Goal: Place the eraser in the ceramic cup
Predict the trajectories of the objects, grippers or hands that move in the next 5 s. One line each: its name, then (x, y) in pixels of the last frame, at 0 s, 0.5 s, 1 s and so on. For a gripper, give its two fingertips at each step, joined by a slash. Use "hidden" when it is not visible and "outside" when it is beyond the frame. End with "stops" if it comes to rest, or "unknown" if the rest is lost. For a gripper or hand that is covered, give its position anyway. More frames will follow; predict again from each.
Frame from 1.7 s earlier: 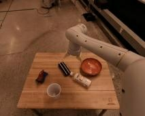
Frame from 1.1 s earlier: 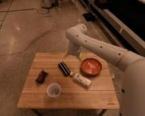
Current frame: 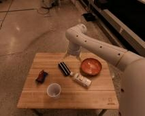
black and white striped eraser: (65, 69) (65, 69) (65, 69) (65, 69) (65, 69) (65, 69) (65, 69) (64, 68) (64, 68) (62, 67) (59, 67)
robot's right gripper: (79, 62)/(63, 59) (75, 60)/(60, 60) (70, 61)/(57, 63) (68, 63)/(56, 65) (68, 64)/(56, 67) (68, 64)/(56, 68) (65, 65)/(58, 68) (62, 65)/(61, 66) (61, 65)/(60, 65) (59, 63)/(58, 63) (56, 63)/(55, 63)

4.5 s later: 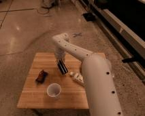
black and white striped eraser: (62, 67) (59, 67) (56, 66) (54, 66) (55, 66) (54, 66) (51, 65) (50, 70) (50, 76) (51, 81) (52, 85)
robot's right gripper: (59, 63)/(58, 63) (56, 63)/(55, 63) (54, 62)/(53, 62) (52, 63)/(52, 63) (53, 62)/(52, 63) (52, 62)/(52, 63) (50, 62)/(49, 62) (50, 69)/(49, 69) (50, 74)/(50, 75) (51, 77)/(48, 79) (56, 76)/(46, 84)

